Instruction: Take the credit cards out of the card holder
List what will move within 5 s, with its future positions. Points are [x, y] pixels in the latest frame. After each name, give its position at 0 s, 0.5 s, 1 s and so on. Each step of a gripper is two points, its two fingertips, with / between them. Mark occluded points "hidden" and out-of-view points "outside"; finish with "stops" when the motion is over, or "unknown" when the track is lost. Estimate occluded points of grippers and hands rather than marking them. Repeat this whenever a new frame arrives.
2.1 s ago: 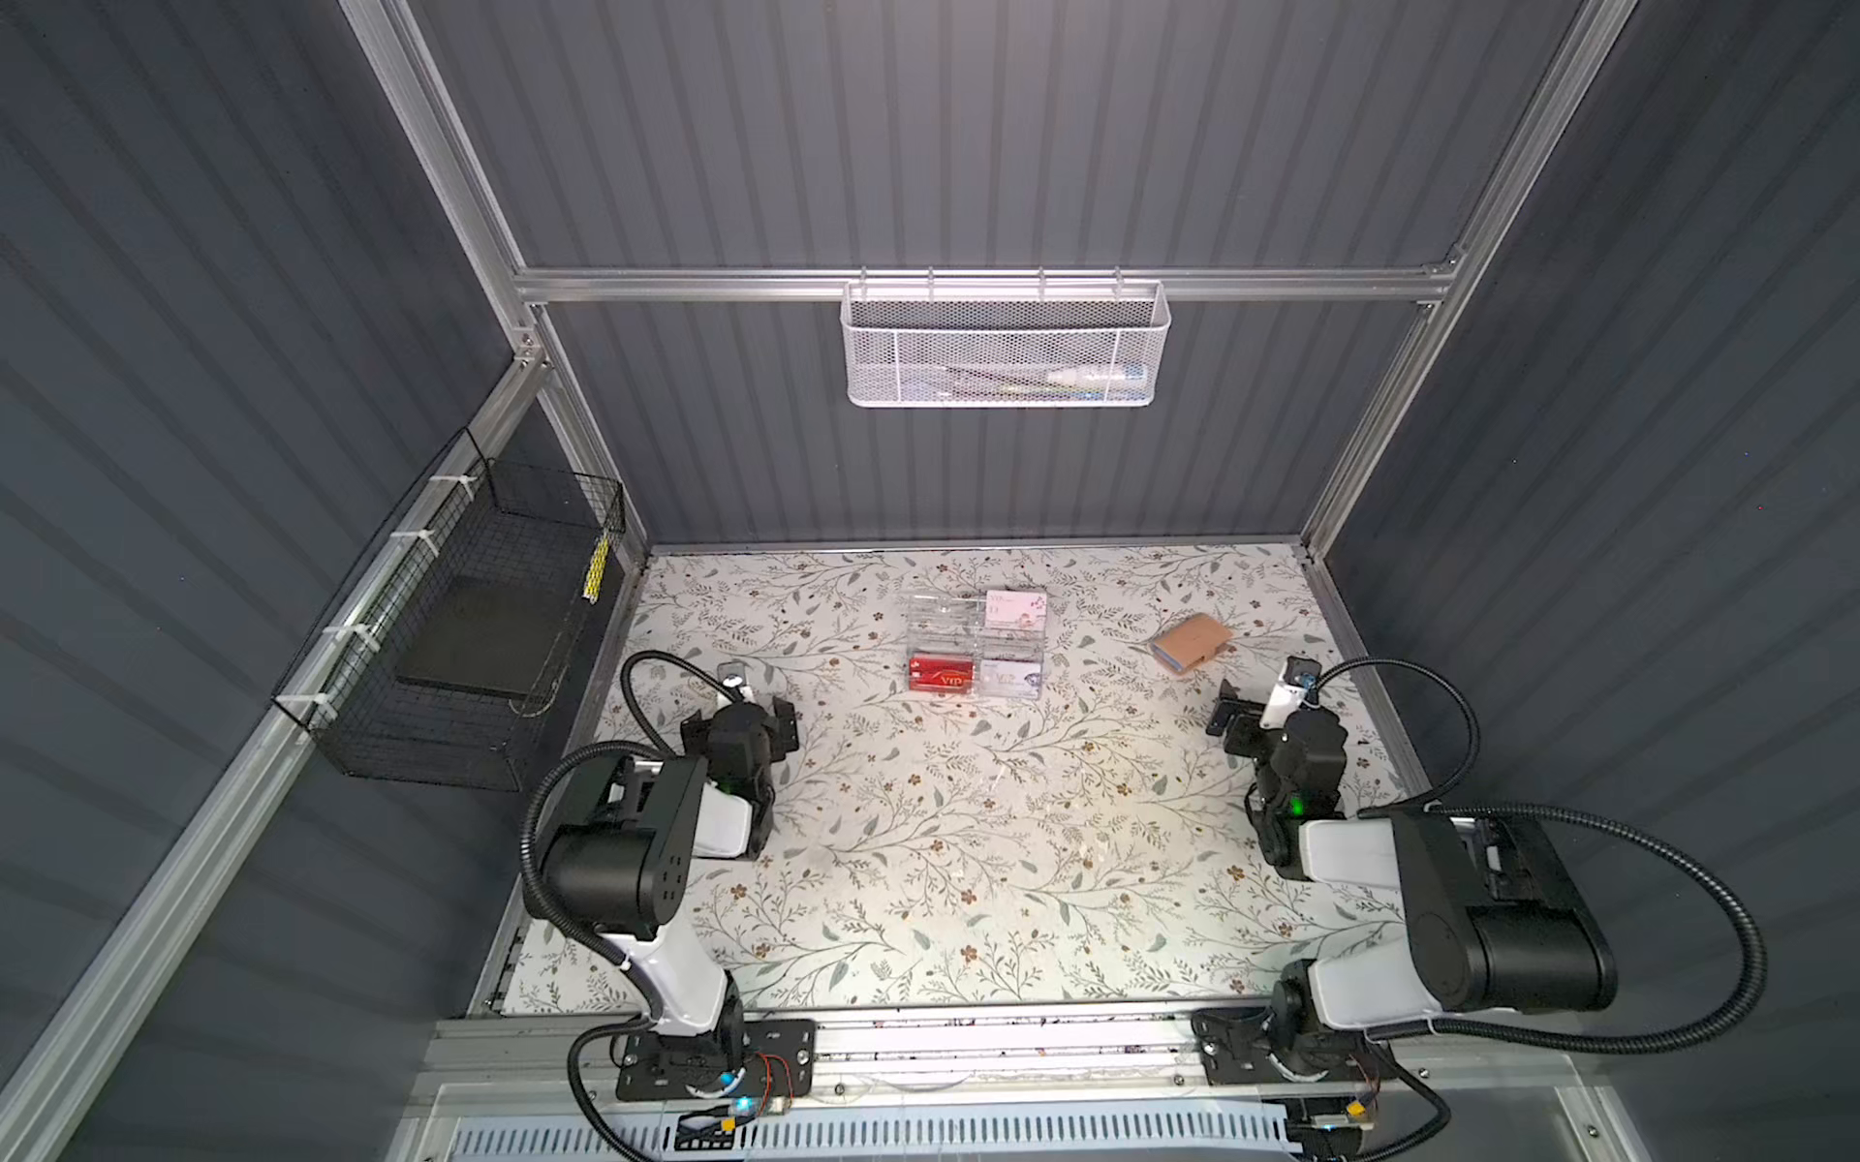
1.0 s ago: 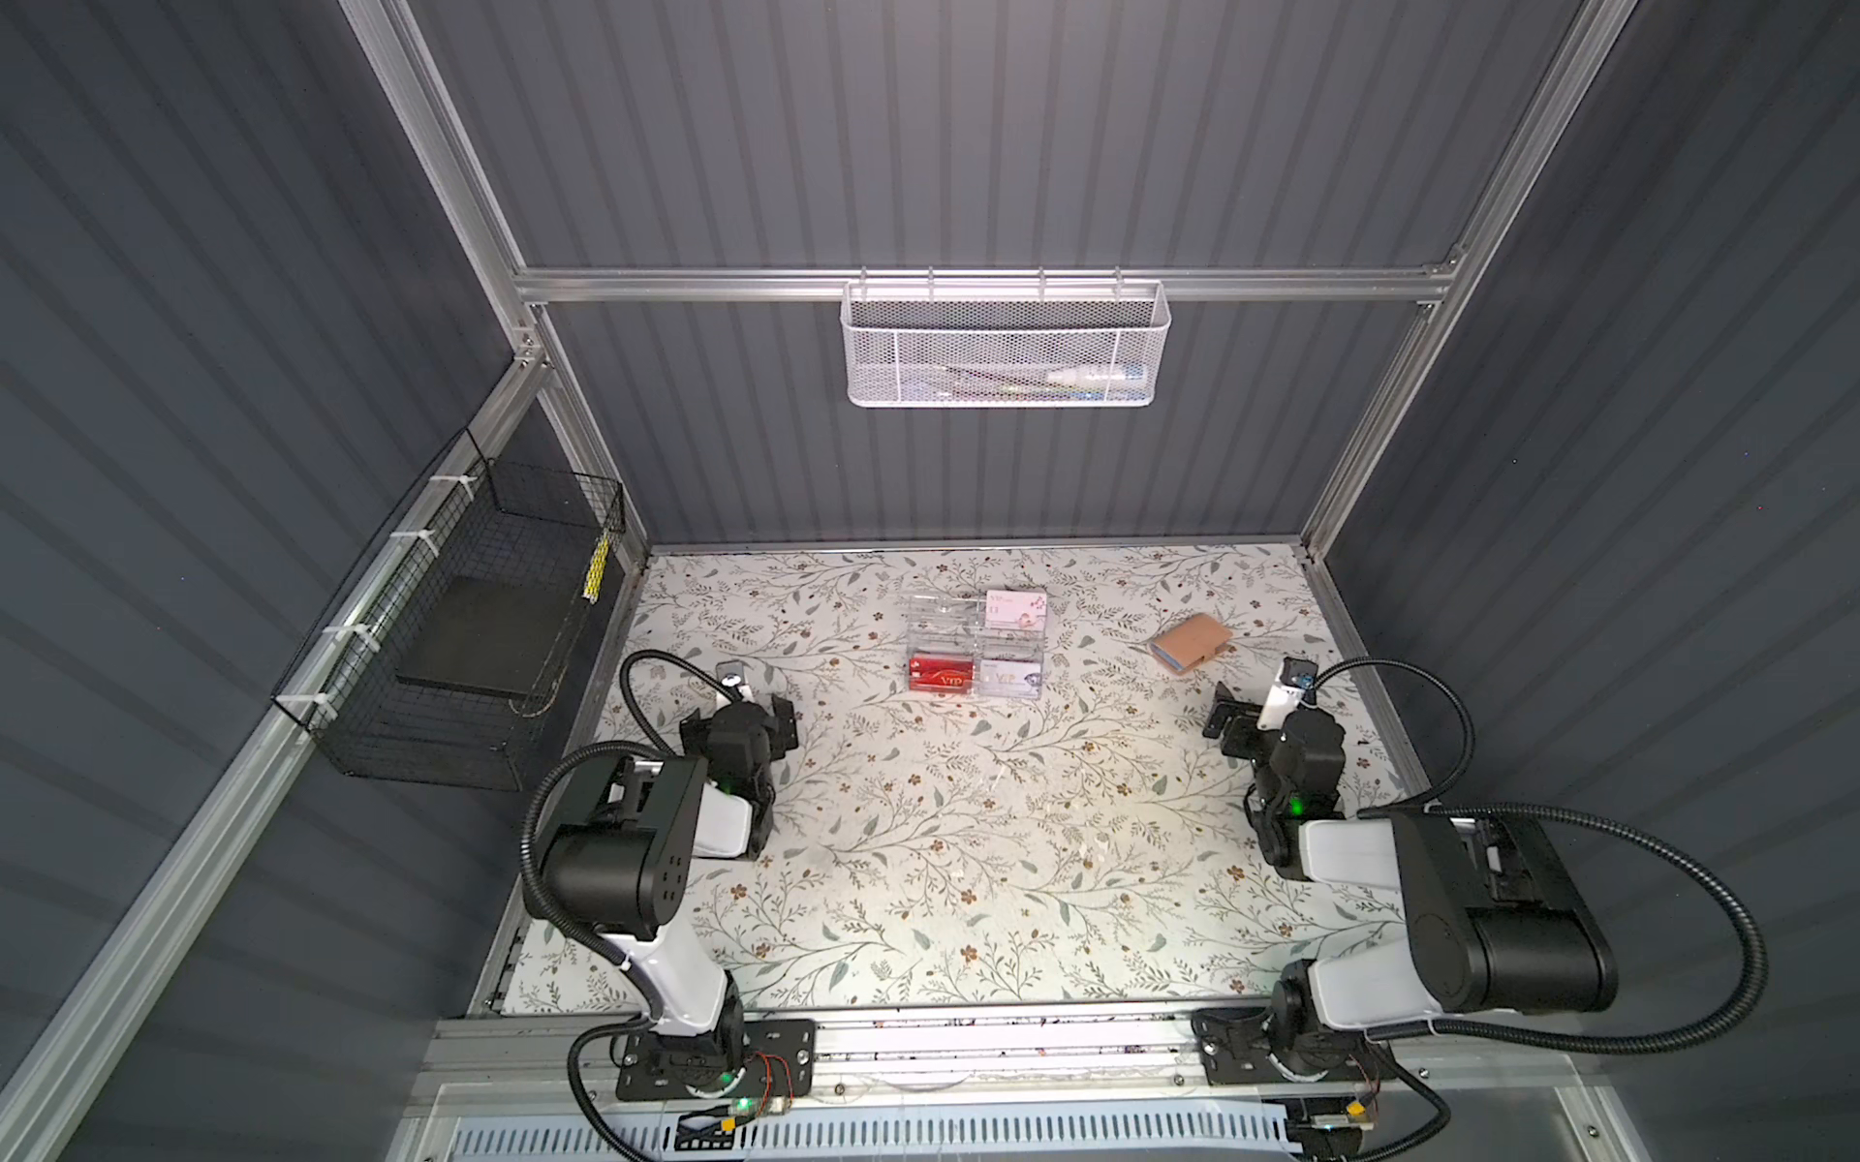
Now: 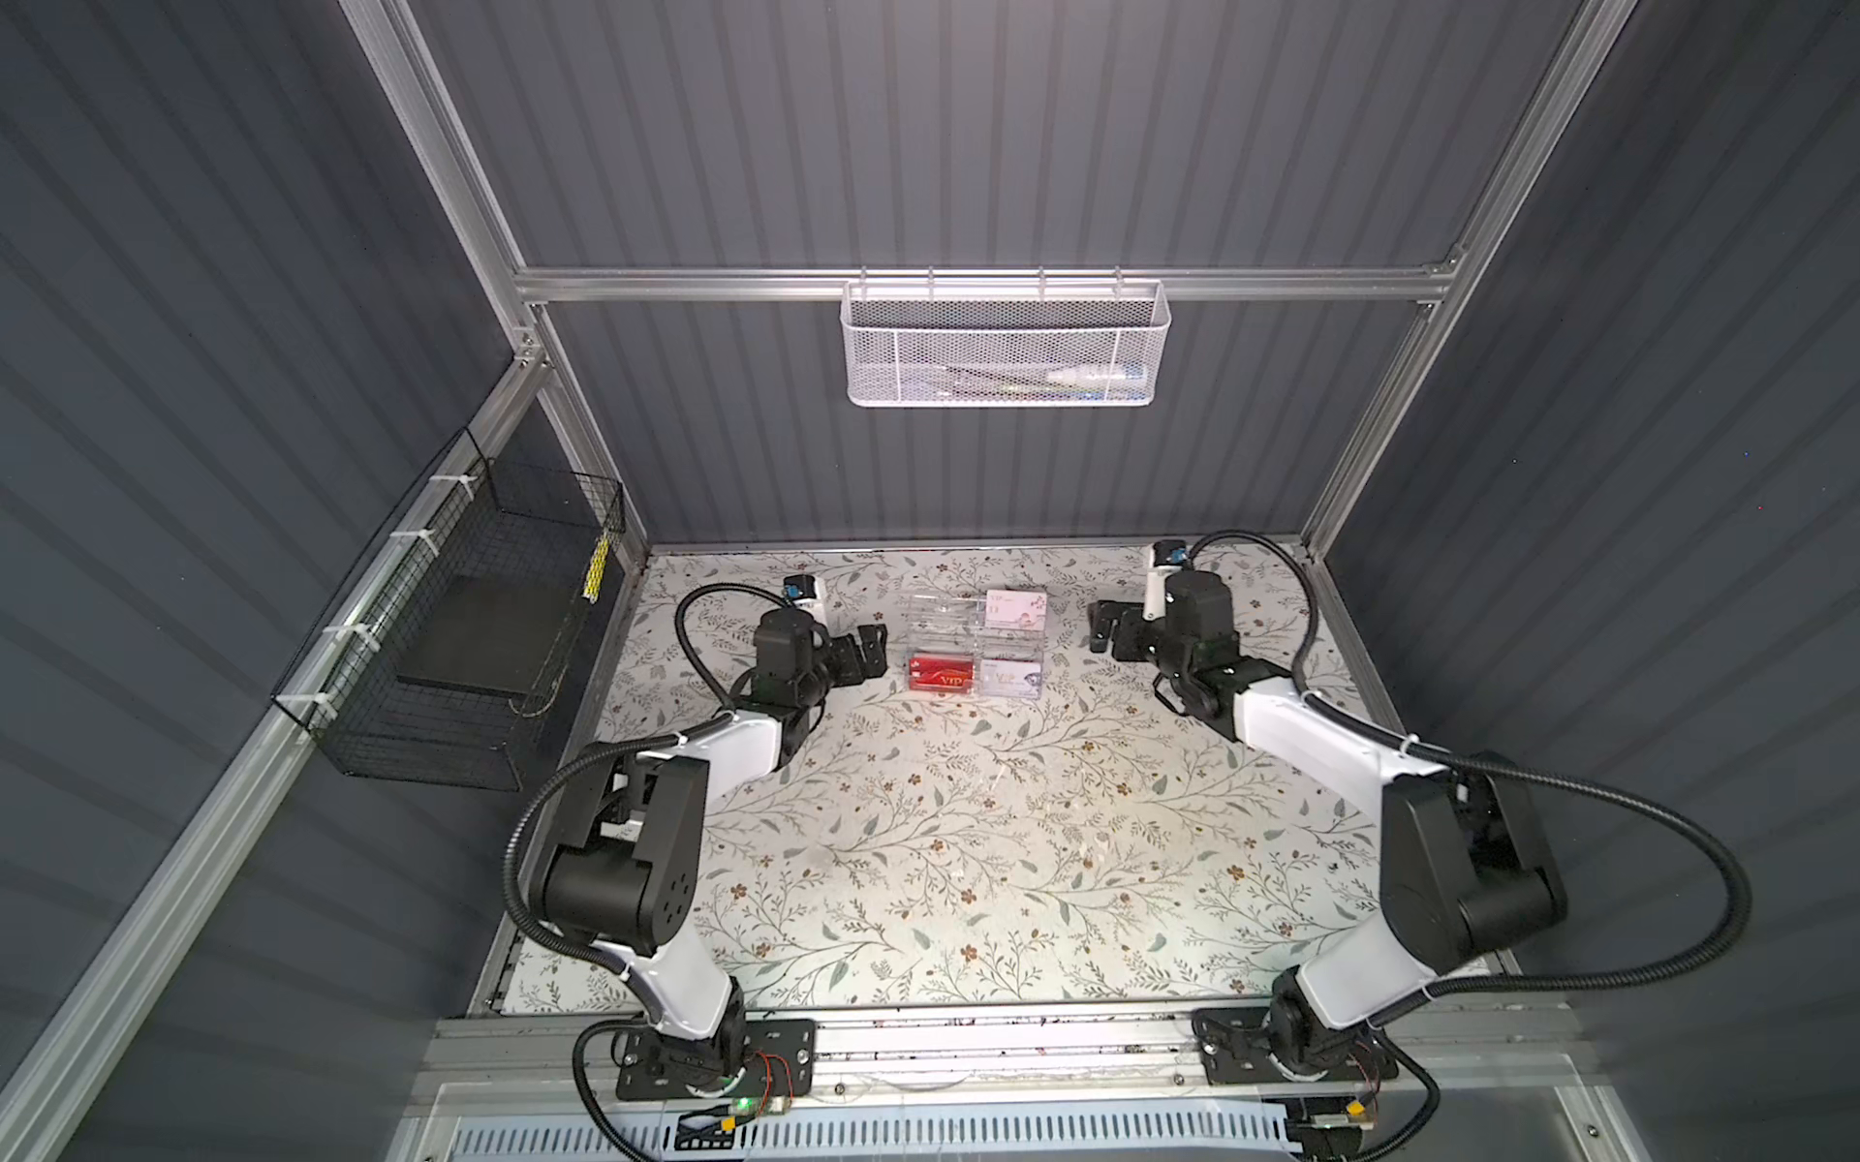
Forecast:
robot's left gripper: [823, 638]/[884, 629] [890, 622]/[931, 611] [898, 620]/[935, 608] [885, 636]/[924, 623] [849, 645]/[902, 629] [1001, 636]/[1063, 654] [1067, 638]/[1127, 660] stops
robot's right gripper: [1091, 609]/[1157, 611] [1010, 613]/[1062, 621] [984, 626]/[1034, 632] [963, 627]/[1013, 631] [992, 637]/[1049, 641] [1164, 632]/[1218, 671] [1170, 644]/[1210, 692] [1168, 622]/[1190, 668] [1167, 634]/[1177, 664] stops

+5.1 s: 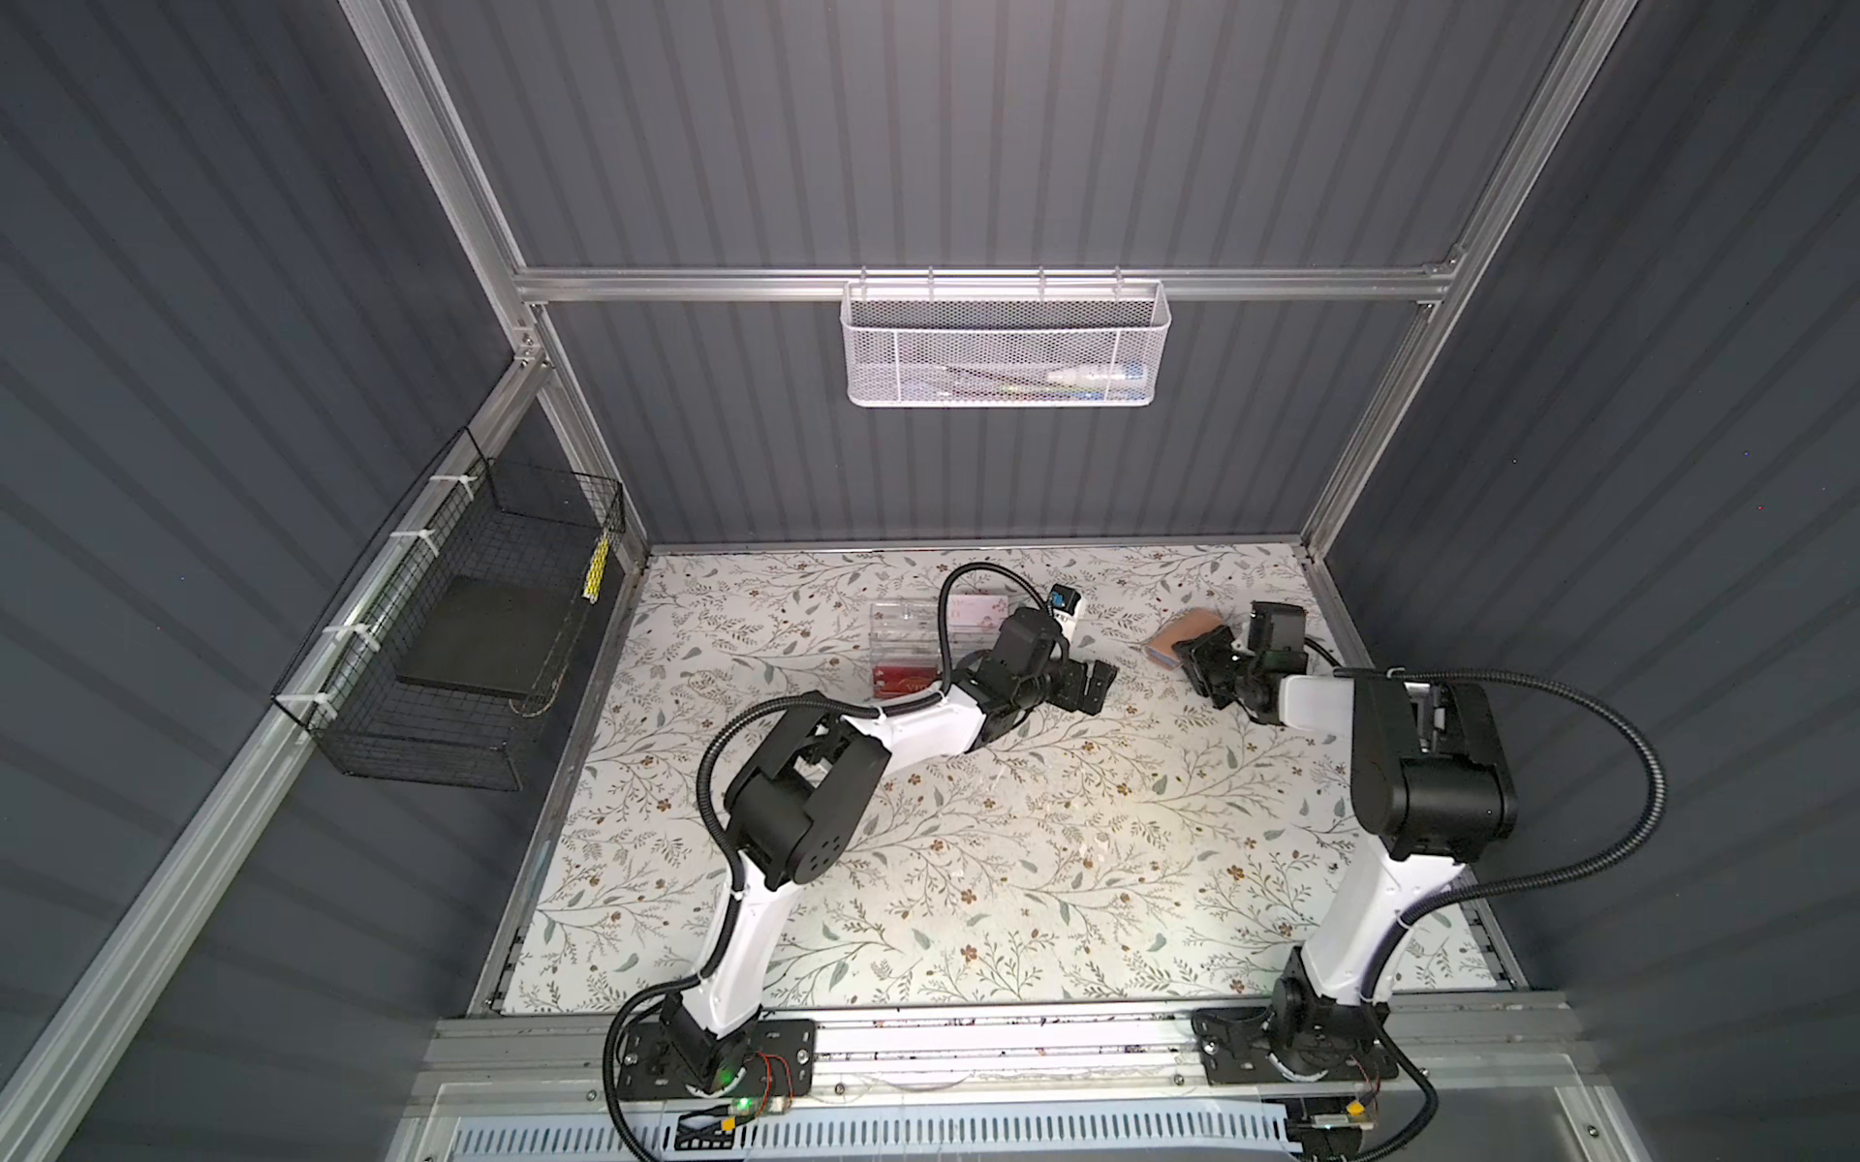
tan leather card holder: [1186, 636] [1154, 630] [1108, 630] [1073, 630] [1067, 625] [1064, 618] [1041, 581] [1031, 561] [1035, 564] [1043, 583] [1055, 610]
robot's left gripper: [1058, 650]/[1118, 673] [1061, 624]/[1121, 635] [1034, 620]/[1076, 608] [1051, 616]/[1085, 608] [1059, 617]/[1079, 612] [1060, 615]/[1069, 612] [1029, 579]/[1039, 572] [1027, 560]/[1032, 550] [1030, 565]/[1035, 556] [1025, 569]/[1031, 557] [960, 575]/[995, 538]
robot's right gripper: [1173, 647]/[1180, 660] [1146, 653]/[1156, 663] [1102, 649]/[1109, 653] [1079, 655]/[1084, 657] [1073, 647]/[1077, 649] [1072, 645]/[1076, 648] [1095, 612]/[1113, 628] [1069, 589]/[1080, 617] [1045, 570]/[1051, 589] [1042, 577]/[1046, 585] [1063, 631]/[1080, 634]

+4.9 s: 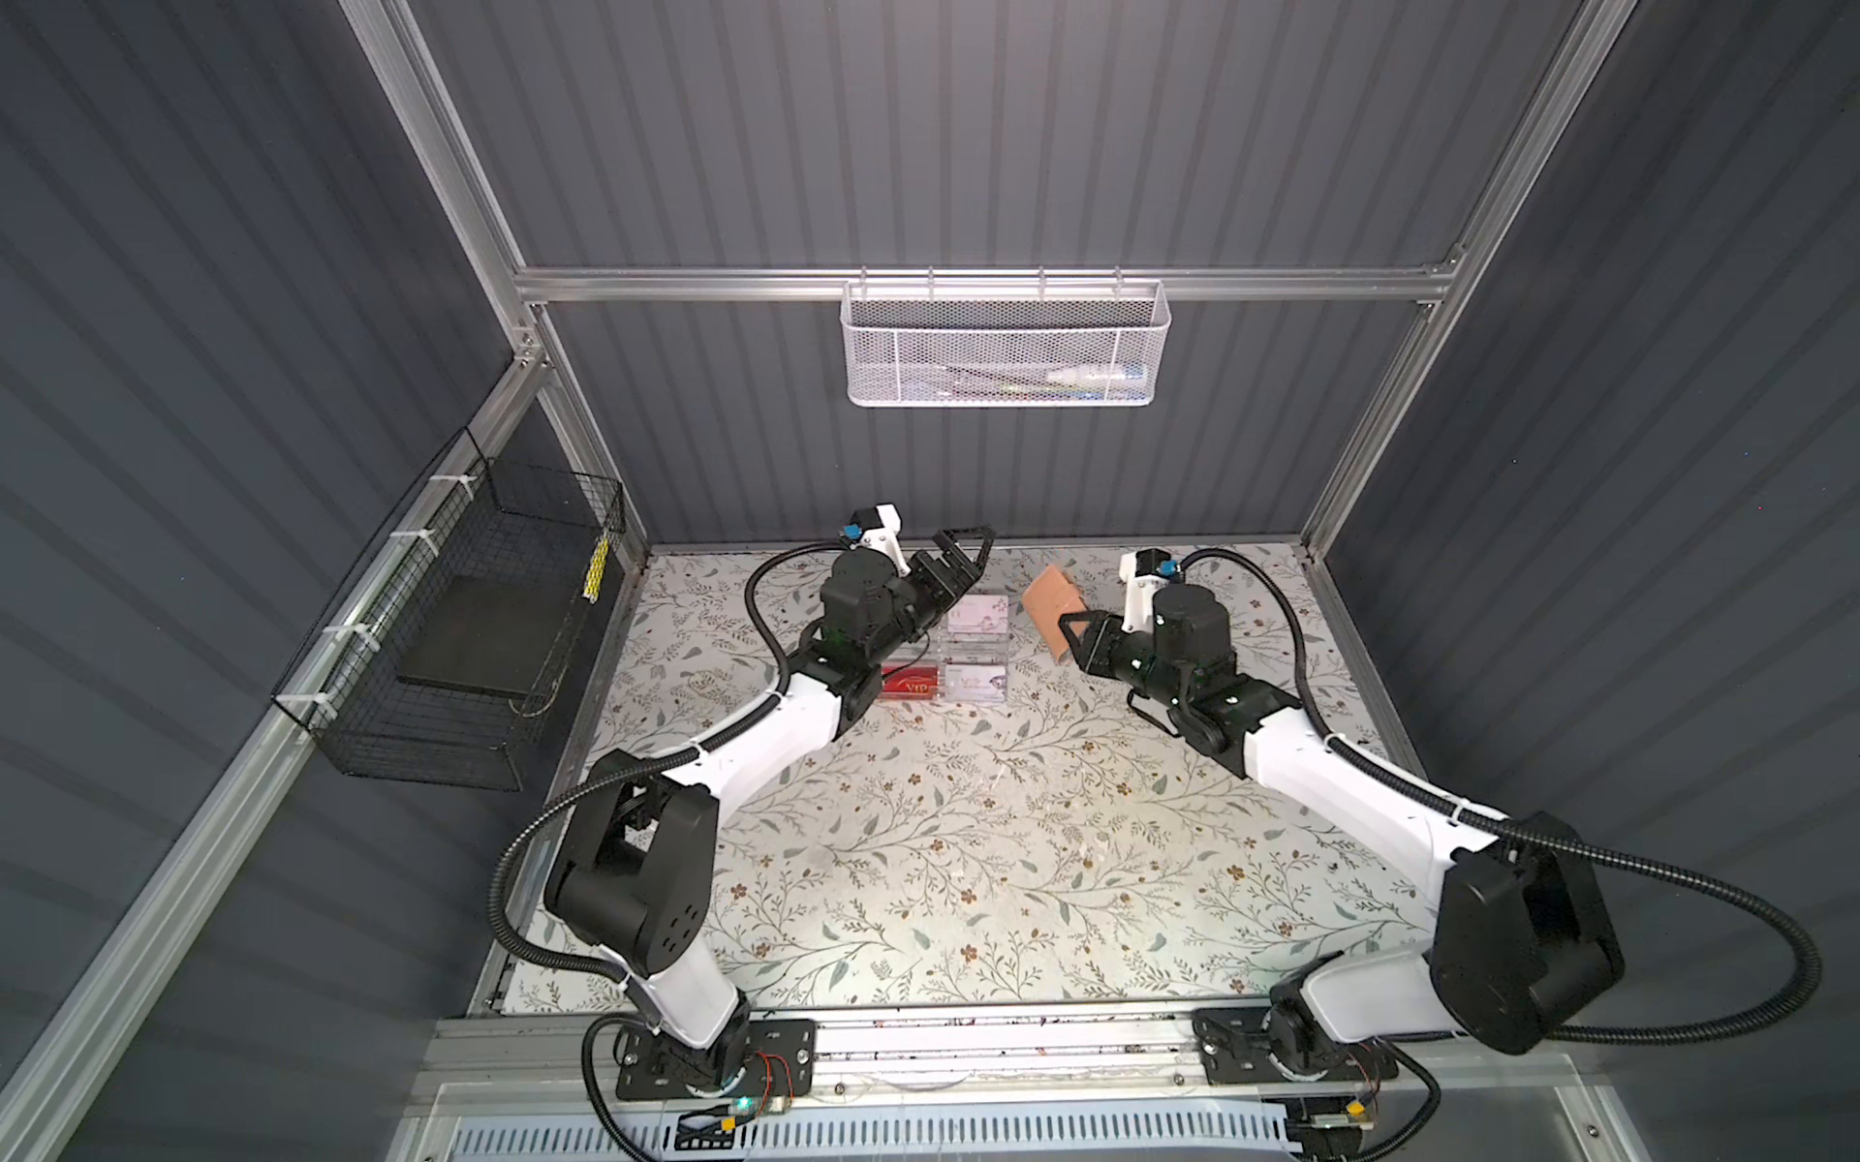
tan leather card holder: [1055, 610] hidden hidden hidden hidden [1084, 758] [1083, 758] [1082, 758] [1074, 757] [1062, 754] [1058, 748]
robot's left gripper: [962, 570]/[995, 533] [959, 594]/[998, 558] [934, 591]/[975, 557] [927, 597]/[970, 564] [926, 625]/[972, 595] [995, 710]/[1041, 686] [1021, 736]/[1062, 707] [1025, 761]/[1064, 729] [1033, 763]/[1072, 731] stops
robot's right gripper: [1062, 619]/[1076, 623] [1099, 727]/[1117, 722] [1089, 746]/[1106, 739] [1059, 779]/[1099, 758] [1058, 769]/[1133, 750] [1098, 752]/[1157, 771] [1081, 756]/[1126, 777] [1075, 758]/[1110, 778] [1071, 757]/[1100, 775] [1063, 758]/[1082, 771] [1055, 752]/[1070, 764]

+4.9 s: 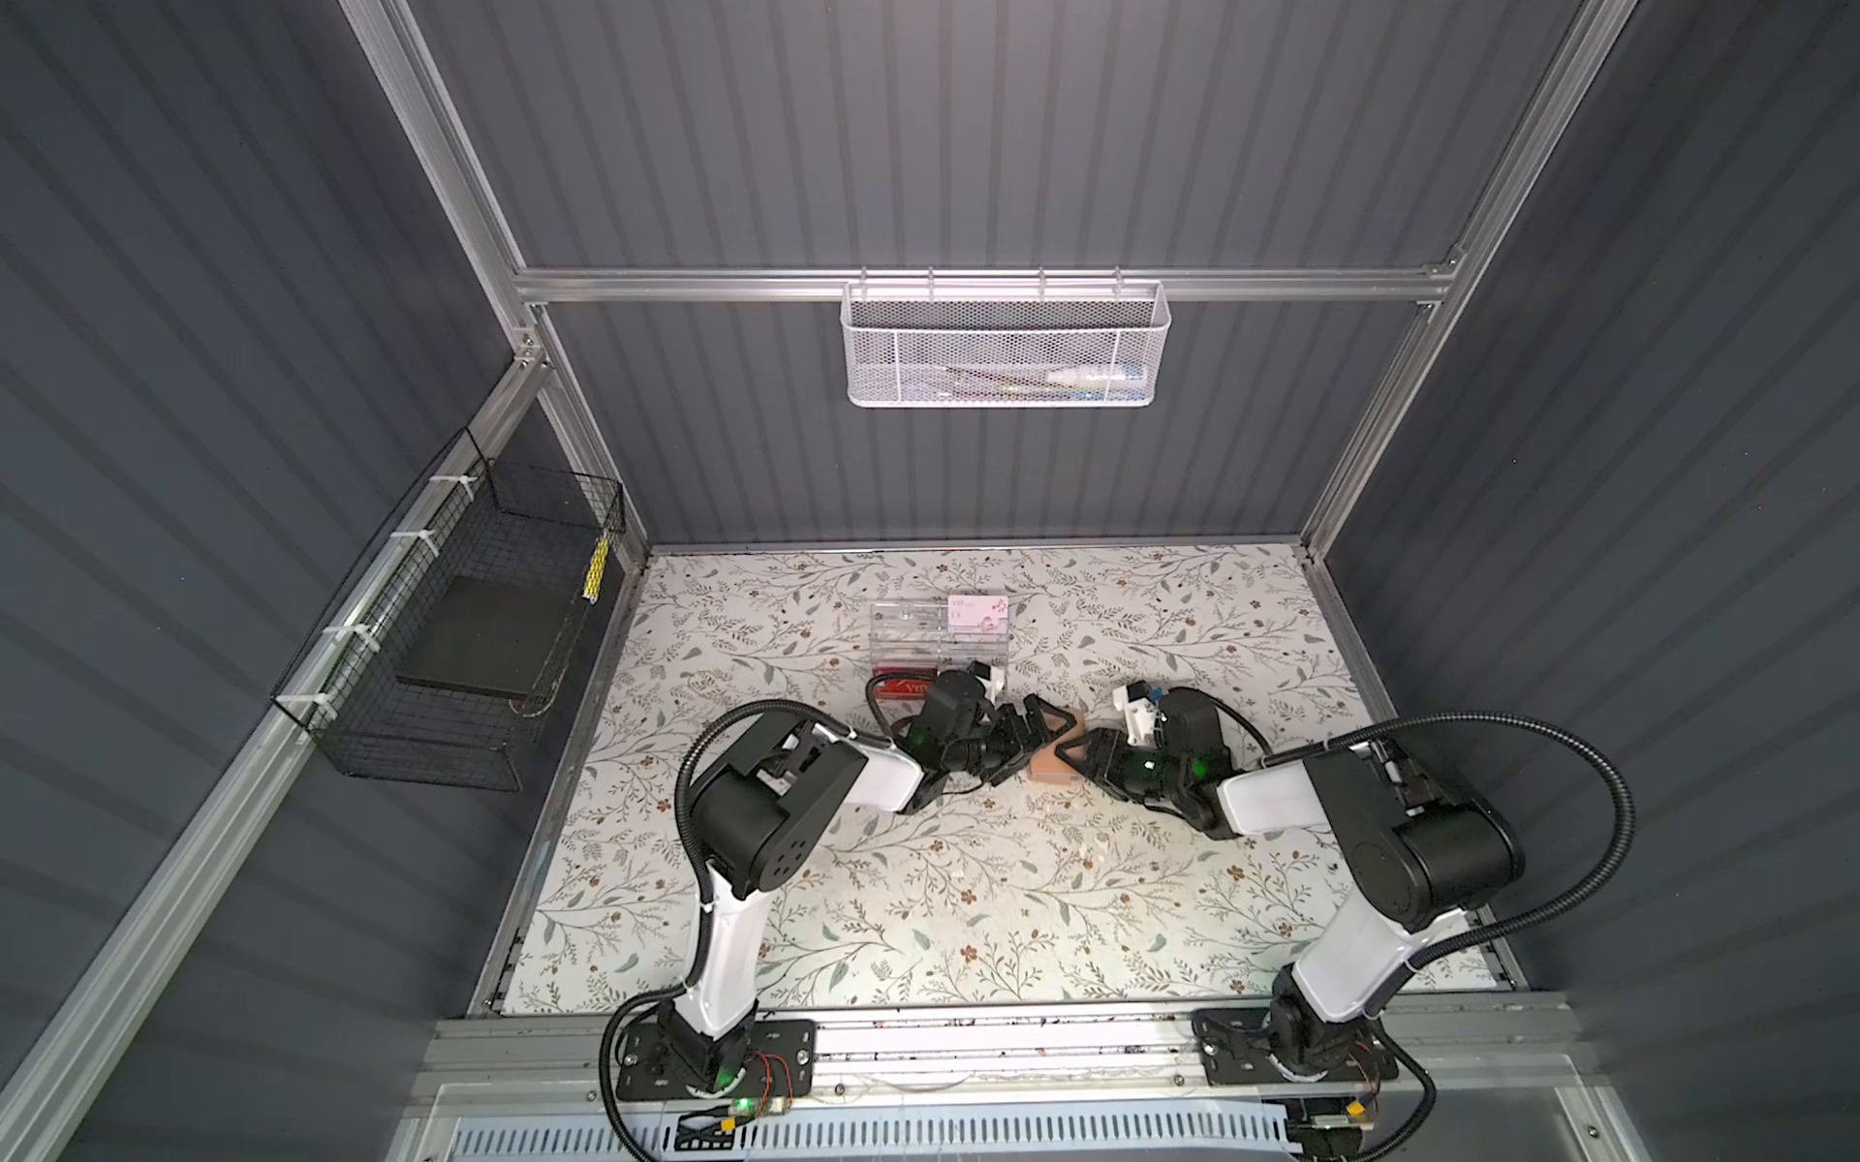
tan leather card holder: [1058, 749] [1057, 743] [1057, 736] [1064, 727] [1072, 713] [1075, 709] [1077, 709] [1081, 713] [1084, 720] stops
robot's left gripper: [1039, 755]/[1077, 723] [1039, 753]/[1077, 721] [1032, 741]/[1071, 709] [992, 698]/[1047, 681] [992, 718]/[1051, 704] [1002, 722]/[1056, 707] [1026, 726]/[1074, 712] [1041, 718]/[1071, 710] [1062, 726]/[1078, 722] [1077, 729]/[1082, 728] [1083, 729]/[1084, 729]
robot's right gripper: [1055, 752]/[1073, 765] [1055, 751]/[1064, 760] [1052, 749]/[1060, 756] [1072, 733]/[1084, 735] [1079, 719]/[1096, 716] [1076, 725]/[1094, 721] [1078, 725]/[1097, 720] [1079, 727]/[1096, 722] [1084, 736]/[1103, 731] stops

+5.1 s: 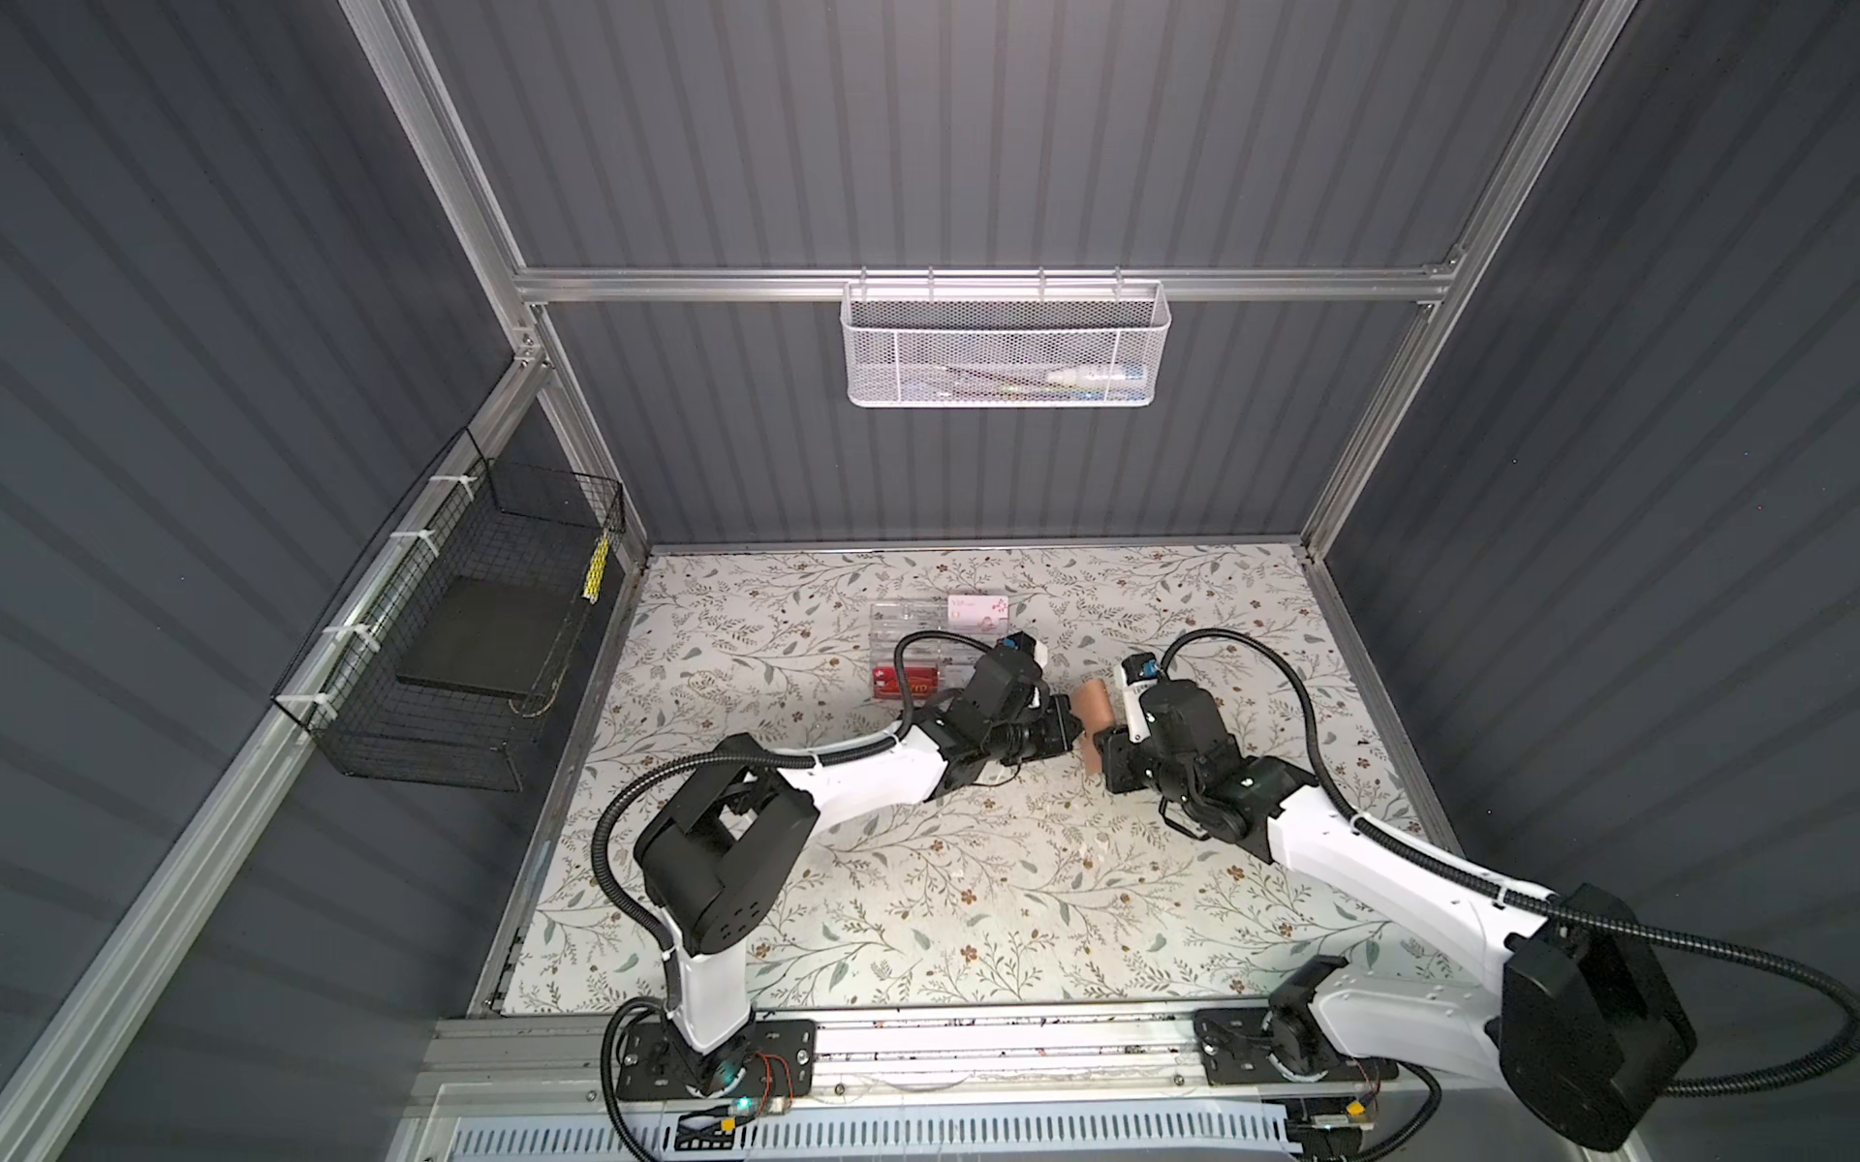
tan leather card holder: [1096, 726] [1093, 729] [1091, 719] [1070, 739] [1037, 768] [1021, 770] stops
robot's left gripper: [1083, 729]/[1084, 729] [1077, 732]/[1079, 732] [1064, 749]/[1066, 748] [1043, 752]/[1044, 752] [983, 784]/[985, 785] [987, 765]/[1000, 764] [981, 761]/[1001, 757] [984, 764]/[1008, 759] [996, 753]/[1041, 742] [1035, 761]/[1085, 747] [1044, 765]/[1094, 750]
robot's right gripper: [1097, 738]/[1115, 735] [1097, 738]/[1114, 737] [1101, 725]/[1117, 726] [1090, 736]/[1104, 740] [1043, 777]/[1057, 780] [1024, 779]/[1038, 783] [1024, 778]/[1046, 785] [1030, 772]/[1073, 780] [1040, 786]/[1097, 795] [1125, 786]/[1180, 806] [1132, 799]/[1188, 822]

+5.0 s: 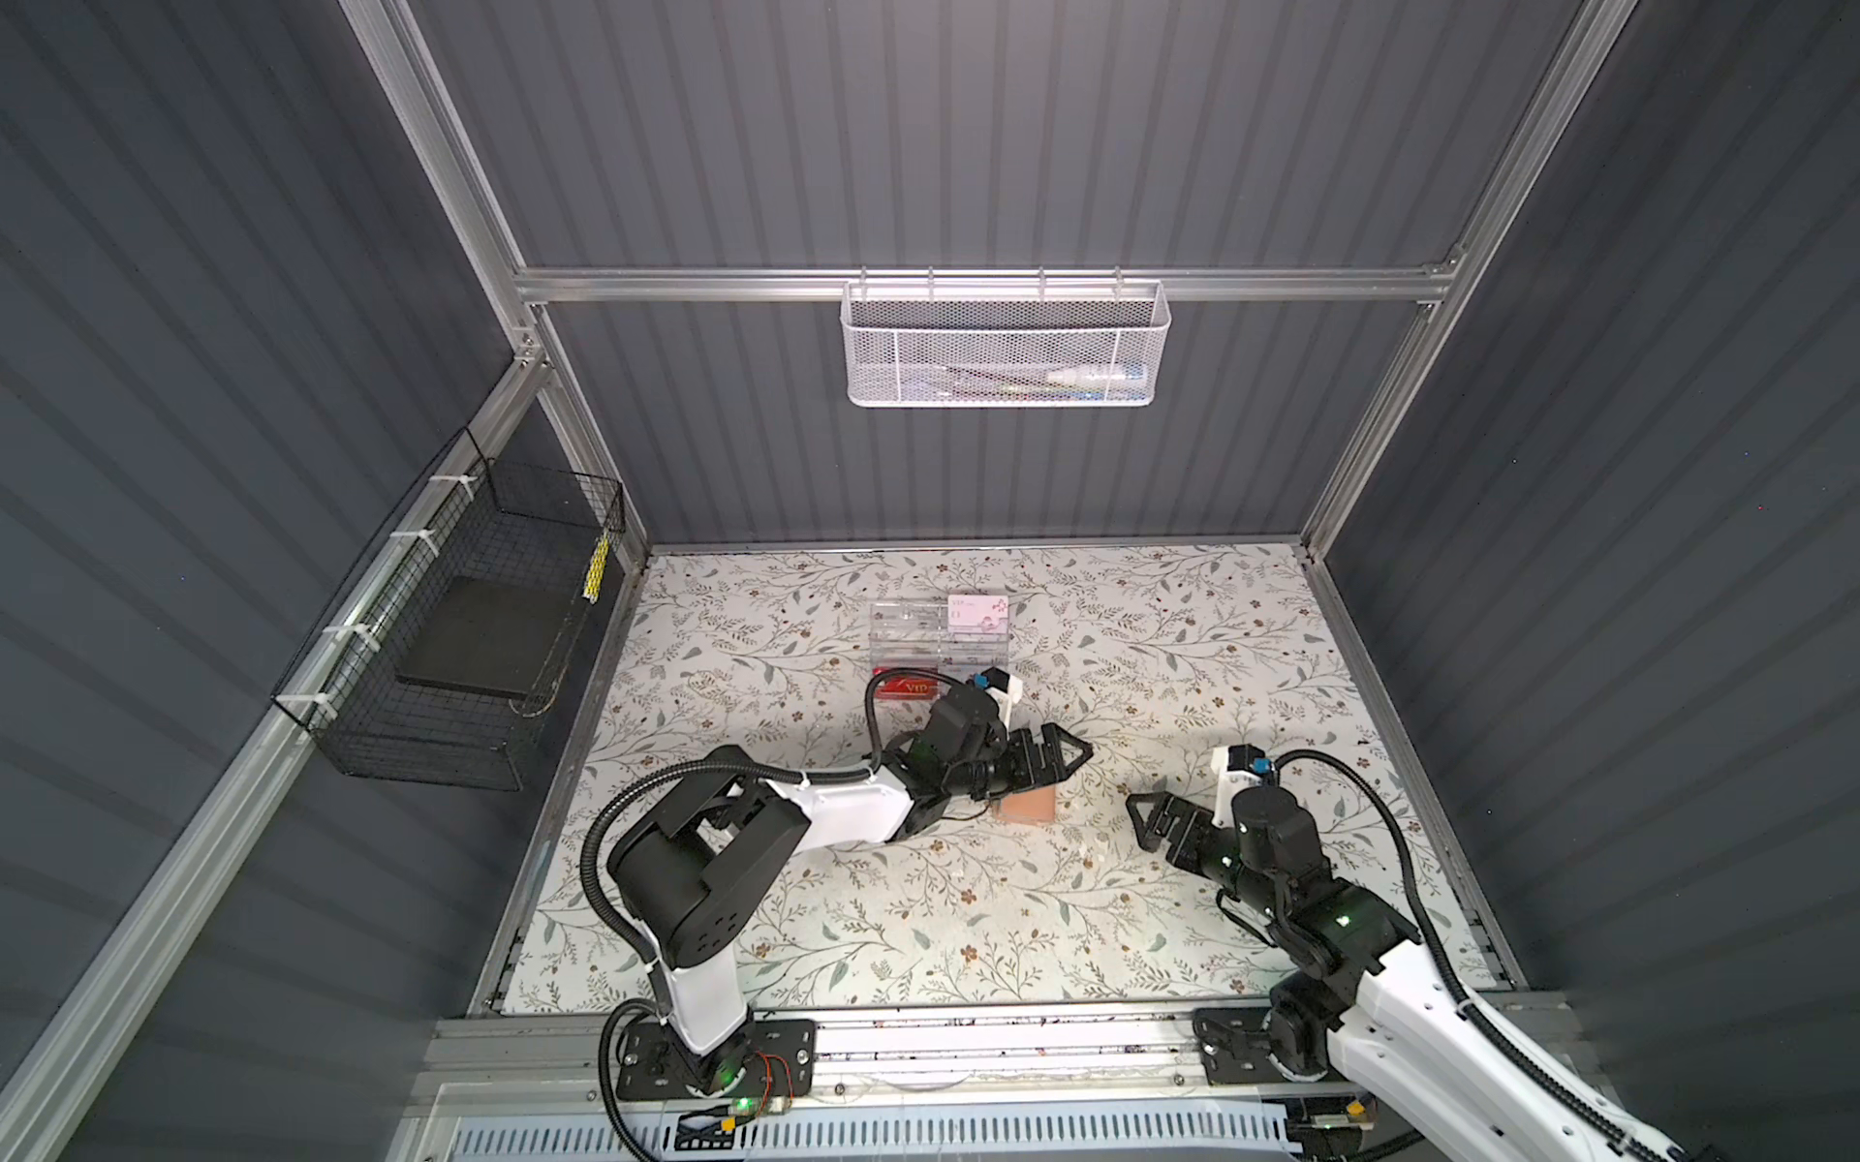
tan leather card holder: [1026, 781] [1003, 773] [1000, 773] stops
robot's left gripper: [1041, 766]/[1090, 750] [1000, 764]/[1048, 744] [977, 750]/[1024, 728] [964, 757]/[1012, 734] [996, 762]/[1041, 739] [984, 768]/[1027, 741] [956, 772]/[1000, 743] [940, 771]/[982, 739] stops
robot's right gripper: [1131, 799]/[1187, 822] [1117, 801]/[1171, 821] [1077, 813]/[1132, 823] [1063, 805]/[1119, 812] [1068, 796]/[1122, 800] [1067, 797]/[1121, 800] [1059, 804]/[1113, 806] [1018, 820]/[1081, 808] [974, 798]/[1043, 783] stops

